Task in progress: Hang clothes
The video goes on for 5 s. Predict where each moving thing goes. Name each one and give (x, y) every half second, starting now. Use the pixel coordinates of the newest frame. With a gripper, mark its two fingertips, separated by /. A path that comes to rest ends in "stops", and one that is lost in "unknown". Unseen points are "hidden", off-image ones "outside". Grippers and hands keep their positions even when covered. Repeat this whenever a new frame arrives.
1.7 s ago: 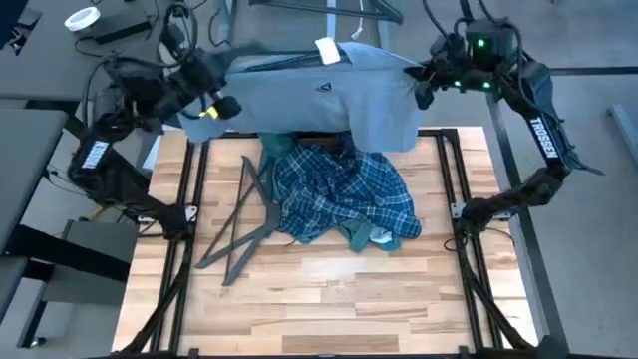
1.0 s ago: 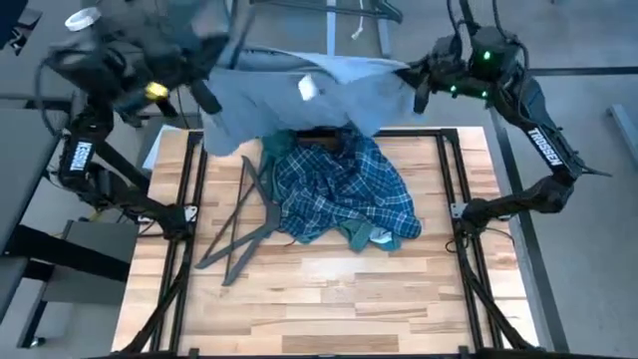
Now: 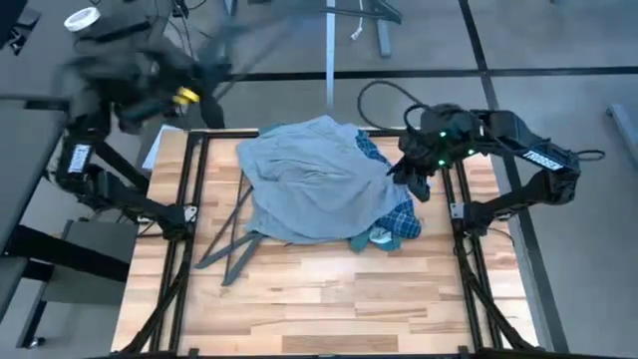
grey clothes hanger: (249, 45) (276, 97) (287, 119) (292, 122) (313, 130) (320, 133) (320, 134) (320, 135) (322, 143) (323, 146) (314, 106)
left gripper: (227, 65)/(230, 70) (255, 105)/(257, 110) (267, 124)/(268, 128) (266, 126)/(266, 132) (252, 127)/(248, 146) (262, 129)/(250, 149) (281, 131)/(265, 152) (288, 129)/(274, 152) (287, 134)/(279, 148) (283, 137)/(277, 147) (237, 80)/(242, 94)
right gripper: (387, 173)/(393, 181) (388, 126)/(393, 148) (370, 109)/(371, 133) (360, 117)/(360, 127) (366, 126)/(368, 132) (367, 130)/(369, 134) (366, 130)/(368, 134) (365, 129)/(367, 133) (366, 132)/(368, 136) (365, 131)/(367, 135) (362, 103)/(363, 107)

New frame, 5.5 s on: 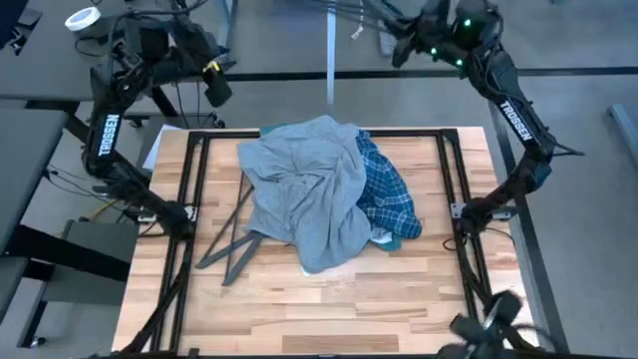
grey clothes hanger: (347, 10) (347, 10) (345, 13) (325, 7) (319, 11) (322, 9) stops
grey clothes hanger: (250, 219) (250, 219) (250, 219) (250, 219) (250, 219) (250, 223) (251, 236) (253, 240) (256, 253) (259, 267) (253, 268)
left gripper: (225, 48)/(236, 63) (234, 53)/(243, 67) (238, 66)/(245, 81) (246, 119)/(246, 138) (260, 201)/(252, 217) (264, 231)/(257, 245) (274, 242)/(271, 248) (275, 245)/(272, 251) (273, 260)/(270, 265) (271, 275)/(268, 279) (251, 284)/(247, 287)
right gripper: (384, 21)/(383, 25) (384, 29)/(383, 34) (396, 54)/(390, 68) (393, 81)/(384, 100) (372, 105)/(367, 123) (371, 125)/(368, 143) (373, 128)/(370, 145) stops

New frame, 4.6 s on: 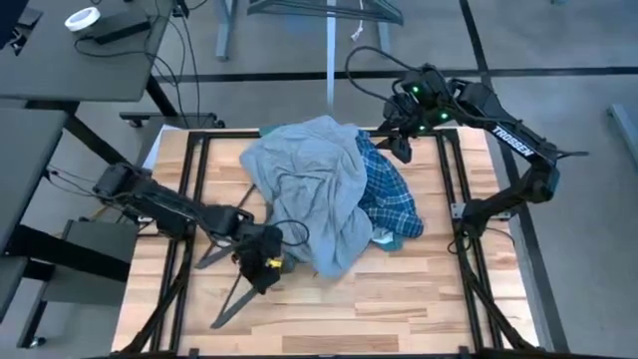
grey clothes hanger: (325, 8) (325, 8) (325, 8) (325, 8) (325, 8) (325, 8) (325, 8) (325, 8) (332, 6) (336, 6) (339, 7)
grey clothes hanger: (259, 269) (251, 267) (257, 247) (264, 227) (272, 196) (284, 148) (297, 101) (327, 30) (334, 11) (338, 17) (342, 24)
left gripper: (271, 278)/(267, 282) (246, 285)/(242, 288) (250, 266)/(246, 269) (255, 246)/(251, 249) (255, 207)/(253, 211) (248, 138)/(252, 146) (242, 70)/(251, 80) (233, 47)/(246, 58) (231, 48)/(243, 61) (231, 80)/(240, 95) (237, 128)/(240, 144)
right gripper: (378, 130)/(375, 147) (376, 130)/(374, 147) (355, 133)/(355, 151) (334, 137)/(335, 156) (327, 134)/(330, 152) (343, 123)/(345, 134) (359, 112)/(360, 117) (362, 59)/(362, 63) (359, 37)/(359, 41) (372, 53)/(367, 64) (381, 84)/(374, 100)

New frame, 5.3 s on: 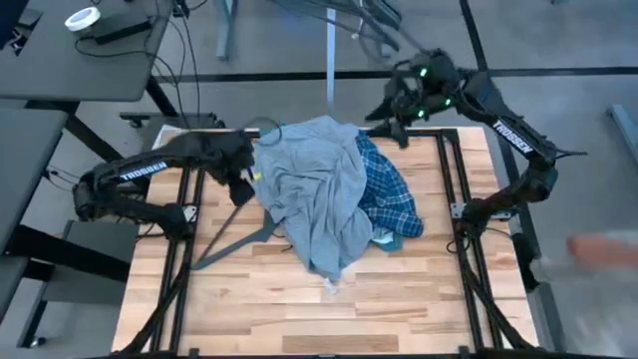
grey clothes hanger: (341, 20) (325, 16) (330, 13) (336, 17) (337, 18) (337, 18) (337, 18) (337, 18) (337, 18) (339, 17) (342, 15)
grey clothes hanger: (244, 222) (244, 222) (244, 222) (238, 246) (245, 260) (253, 244) (256, 240) (267, 211) (284, 162) (314, 76) (343, 21)
left gripper: (253, 177)/(247, 193) (253, 213)/(245, 229) (257, 234)/(249, 247) (255, 258)/(250, 264) (233, 277)/(230, 279) (232, 267)/(228, 269) (235, 263)/(231, 266) (236, 227)/(234, 235) (235, 169)/(237, 185) (238, 134)/(241, 148) (238, 121)/(241, 134)
right gripper: (365, 119)/(365, 134) (352, 156)/(352, 171) (352, 169)/(353, 182) (354, 171)/(355, 185) (350, 166)/(354, 182) (327, 166)/(336, 185) (310, 179)/(319, 192) (319, 169)/(325, 177) (345, 144)/(347, 148) (373, 80)/(373, 84) (392, 33)/(391, 38)

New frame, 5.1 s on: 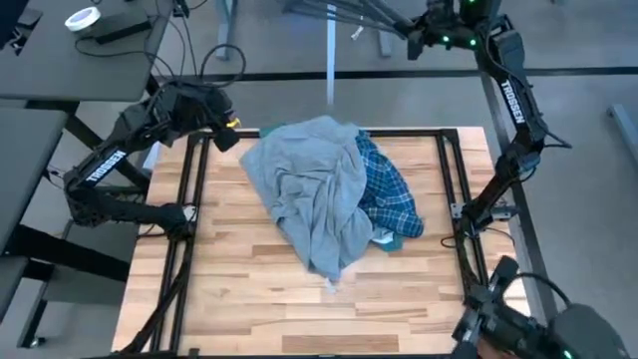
grey clothes hanger: (341, 9) (343, 12) (334, 11) (329, 10) stops
grey clothes hanger: (343, 14) (344, 16) (335, 14) (330, 12) stops
grey clothes hanger: (349, 12) (345, 21) (336, 17) (331, 14) stops
left gripper: (237, 120)/(240, 133) (234, 125)/(236, 134) (247, 138)/(247, 143) (253, 147)/(253, 151) (257, 154)/(257, 158) (269, 183)/(269, 187) (265, 193)/(265, 196) (256, 190)/(256, 193) (251, 193)/(251, 196) (255, 204)/(255, 208) (255, 205)/(255, 208)
right gripper: (395, 25)/(394, 30) (418, 59)/(411, 68) (394, 142)/(393, 148) (398, 183)/(398, 186) (398, 192)/(398, 195) stops

